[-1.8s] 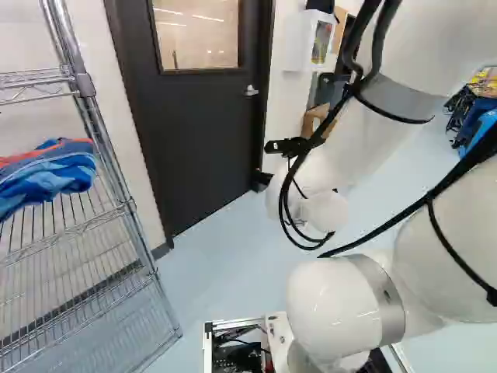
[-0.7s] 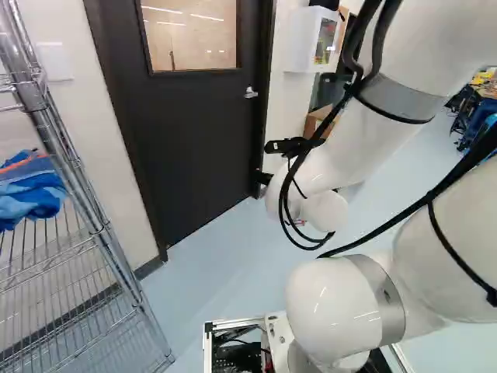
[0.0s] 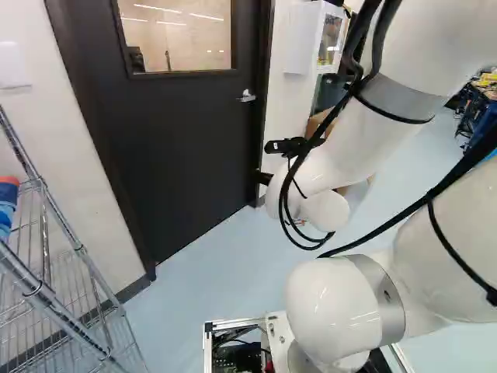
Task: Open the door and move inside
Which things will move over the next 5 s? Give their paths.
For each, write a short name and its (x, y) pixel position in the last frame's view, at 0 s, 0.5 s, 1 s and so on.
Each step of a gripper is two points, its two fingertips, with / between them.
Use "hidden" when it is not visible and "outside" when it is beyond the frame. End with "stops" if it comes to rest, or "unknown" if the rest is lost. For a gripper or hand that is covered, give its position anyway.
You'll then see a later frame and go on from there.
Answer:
dark door with window: (184, 113) (176, 117) (179, 119) (195, 120) (201, 123) (198, 125) (195, 128) stops
robot's right gripper: (257, 169)/(291, 167) (257, 169)/(291, 167) (257, 169)/(291, 167) (257, 169)/(291, 167) (257, 169)/(291, 167) (257, 169)/(291, 167) (257, 169)/(291, 167) (257, 169)/(291, 167) (258, 158)/(292, 157) (260, 146)/(293, 146) (263, 135)/(297, 135)

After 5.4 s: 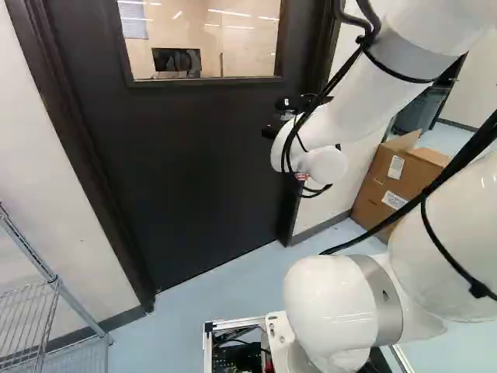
robot's right gripper: (268, 126)/(301, 126) (265, 116)/(298, 113) (256, 106)/(288, 100) (255, 97)/(286, 99) (257, 96)/(287, 100) (261, 99)/(291, 101) (261, 104)/(290, 102) (259, 104)/(286, 101) (258, 109)/(285, 107) (258, 118)/(285, 115) (257, 126)/(283, 124)

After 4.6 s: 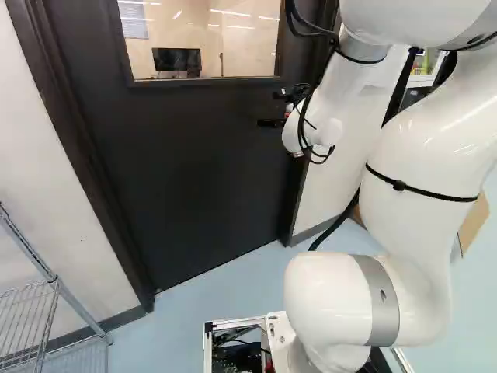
dark door with window: (194, 128) (194, 128) (193, 128) (192, 128) (190, 127) (188, 126) (184, 124) (181, 123) stops
robot's right gripper: (258, 120)/(284, 117) (257, 127)/(283, 125) (257, 135)/(282, 133) (258, 136)/(283, 135) (263, 128)/(288, 132) (264, 125)/(288, 132) (257, 123)/(280, 129) (249, 121)/(271, 127) (244, 120)/(266, 125) (243, 122)/(265, 127) (234, 133)/(257, 135)

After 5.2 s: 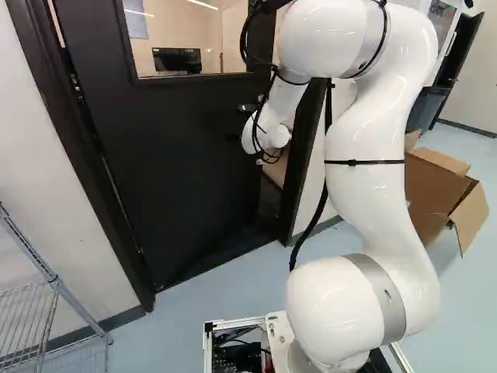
dark door with window: (178, 122) (177, 122) (173, 121) (169, 120) (166, 118) (162, 117) stops
robot's right gripper: (228, 137)/(252, 136) (213, 143)/(237, 138) (203, 142)/(226, 136) (195, 140)/(218, 134) (188, 139)/(210, 133) (188, 140)/(211, 134) (193, 142)/(217, 137) (201, 144)/(226, 140) (211, 145)/(238, 144) (222, 147)/(249, 147) (231, 151)/(258, 145)

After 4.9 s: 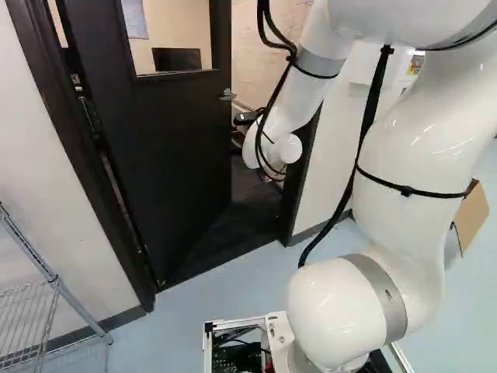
dark door with window: (159, 117) (159, 117) (159, 117) (159, 117) (159, 117) (159, 117) (159, 117) (163, 118) (185, 118) (206, 119) (212, 120)
robot's right gripper: (229, 150)/(256, 145) (237, 153)/(264, 145) (239, 154)/(267, 147) (241, 154)/(269, 150) (246, 158)/(275, 153) stops

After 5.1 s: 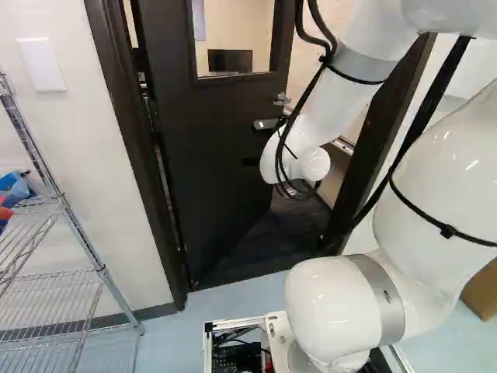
dark door with window: (213, 120) (215, 123) (217, 126) (220, 128) (222, 131) (222, 131) (222, 131) (220, 130) (216, 129) (207, 126) (203, 125)
robot's right gripper: (246, 158)/(275, 153) (246, 158)/(275, 153) (246, 158)/(275, 153) (246, 158)/(275, 153) (246, 158)/(275, 153) (246, 157)/(275, 153) (247, 154)/(276, 151) (245, 152)/(274, 149) (239, 149)/(267, 147) (233, 147)/(261, 144) (228, 145)/(255, 142)

